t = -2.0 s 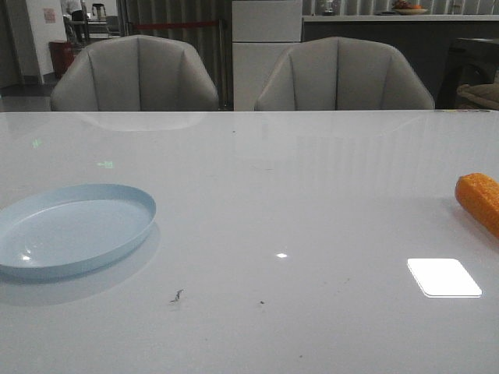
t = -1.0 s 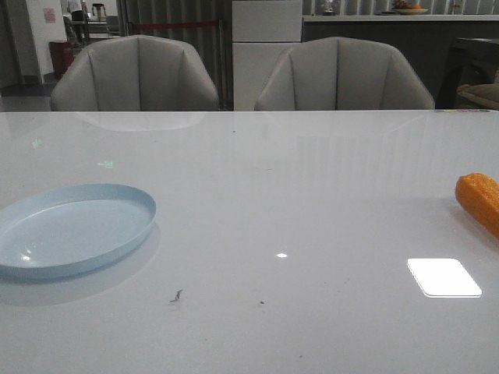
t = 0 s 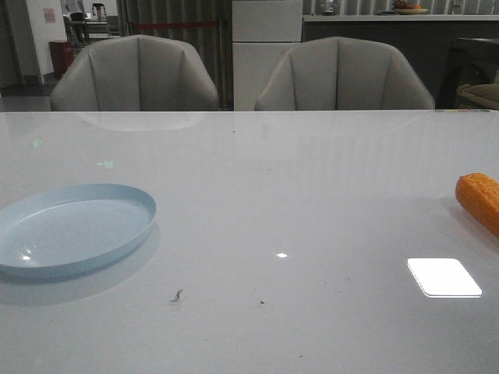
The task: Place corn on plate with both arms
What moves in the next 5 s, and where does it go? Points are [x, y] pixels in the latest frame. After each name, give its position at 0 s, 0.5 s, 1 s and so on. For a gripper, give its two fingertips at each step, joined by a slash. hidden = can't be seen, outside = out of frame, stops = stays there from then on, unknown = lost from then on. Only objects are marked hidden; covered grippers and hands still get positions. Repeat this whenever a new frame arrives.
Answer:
light blue plate: [67, 231] [67, 231] [67, 231] [67, 231] [67, 231] [67, 231] [86, 220] [133, 192] [180, 164] [222, 201] [255, 234]
robot's left gripper: outside outside outside outside outside outside/[12, 223] outside/[7, 241] [6, 227]/[18, 224] [107, 168]/[116, 164] [179, 178]/[188, 175] [180, 233]/[189, 230]

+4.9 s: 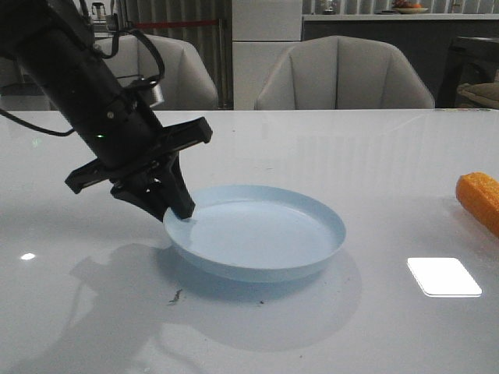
light blue plate: [255, 233] [254, 239] [254, 246] stops
orange corn cob: [493, 207] [493, 207] [493, 207] [493, 207] [493, 207] [493, 207] [493, 207] [493, 207] [493, 207] [495, 206] [462, 191]
robot's left gripper: [180, 222]/[189, 219] [173, 243]/[196, 236] [175, 199]/[207, 193] outside outside outside outside stops
robot's right gripper: outside outside outside outside outside outside outside [476, 149]/outside [483, 188]/outside [480, 209]/outside [450, 184]/[487, 180]

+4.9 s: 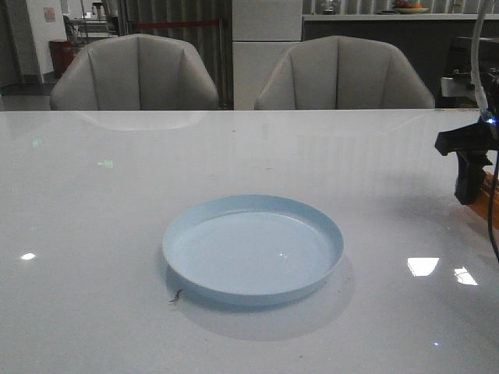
orange corn cob: [494, 203] [354, 150] [277, 184] [271, 214] [266, 232] stops
robot's right gripper: [474, 202]/outside [322, 146]/[352, 138] [240, 186]/[272, 173] [235, 228]/[267, 215] [228, 212]/[264, 199] [217, 69]/[257, 67] outside outside outside outside outside

